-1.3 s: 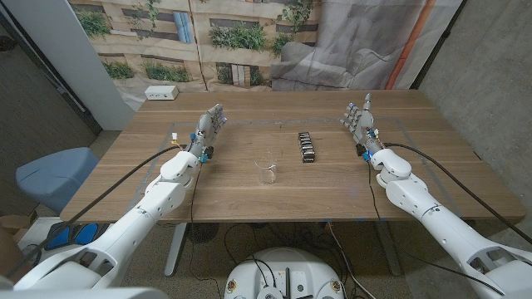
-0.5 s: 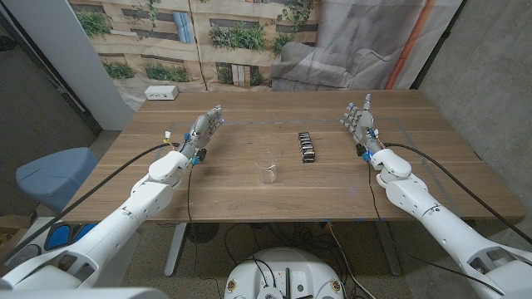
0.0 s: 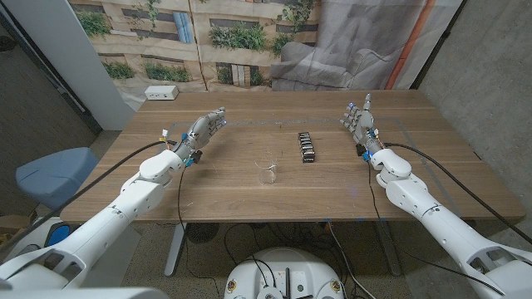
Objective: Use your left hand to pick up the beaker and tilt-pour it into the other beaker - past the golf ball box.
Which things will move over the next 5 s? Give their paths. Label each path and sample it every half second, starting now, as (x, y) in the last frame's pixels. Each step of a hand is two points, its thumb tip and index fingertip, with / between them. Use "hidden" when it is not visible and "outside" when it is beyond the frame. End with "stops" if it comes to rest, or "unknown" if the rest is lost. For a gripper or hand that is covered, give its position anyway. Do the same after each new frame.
left robot hand: (224, 111)/(224, 108) (229, 118)/(232, 111) (234, 126)/(240, 114) (239, 133)/(248, 117) (239, 142)/(253, 123) (240, 152)/(258, 130) (241, 161)/(263, 135) (244, 166)/(264, 139) (247, 172)/(265, 143) (251, 172)/(265, 145) (255, 173)/(268, 147)

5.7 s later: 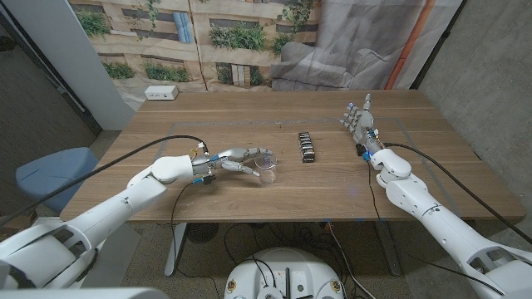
clear glass beaker: (266, 169) (266, 170) (267, 171) (267, 172) (266, 169) (264, 160) (261, 152) (258, 146) (256, 140) stops
left robot hand: (259, 175)/(273, 152) (261, 178)/(273, 156) (263, 181)/(273, 160) (264, 182)/(271, 161) (265, 179)/(269, 159) (263, 168)/(266, 150) (260, 161)/(262, 143) (257, 155)/(259, 137) (254, 149)/(257, 132) stops

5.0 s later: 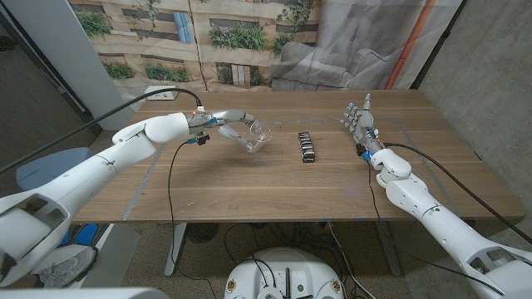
clear glass beaker: (258, 140) (259, 143) (259, 146) (260, 149) (262, 151) (262, 152) (264, 150) (266, 146) (265, 143) (262, 141) (261, 141)
left robot hand: (252, 148)/(260, 131) (251, 150)/(262, 134) (250, 153)/(260, 137) (250, 156)/(262, 140) (251, 159)/(263, 144) (252, 159)/(263, 144) (254, 158)/(265, 142) (258, 154)/(268, 137) (257, 151)/(266, 134) (255, 148)/(263, 131) (256, 150)/(261, 132)

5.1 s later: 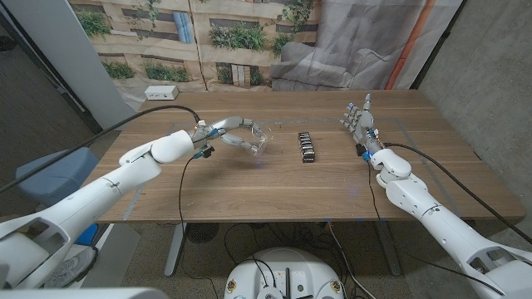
clear glass beaker: (260, 141) (260, 141) (262, 143) (265, 147) (266, 151) (267, 154) stops
left robot hand: (257, 150)/(260, 132) (259, 149)/(259, 132) (262, 152)/(261, 134) (265, 156)/(265, 139) (267, 159)/(266, 143) (268, 162)/(267, 145) (267, 163)/(267, 146) stops

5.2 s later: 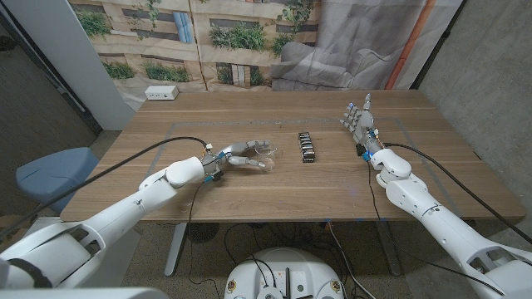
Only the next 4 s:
left robot hand: (264, 165)/(271, 144) (263, 165)/(269, 140) (258, 161)/(265, 137) (251, 154)/(258, 131) (245, 145)/(250, 125) (239, 133)/(241, 118) (234, 125)/(232, 113) (228, 120)/(226, 112) (221, 116)/(220, 113)

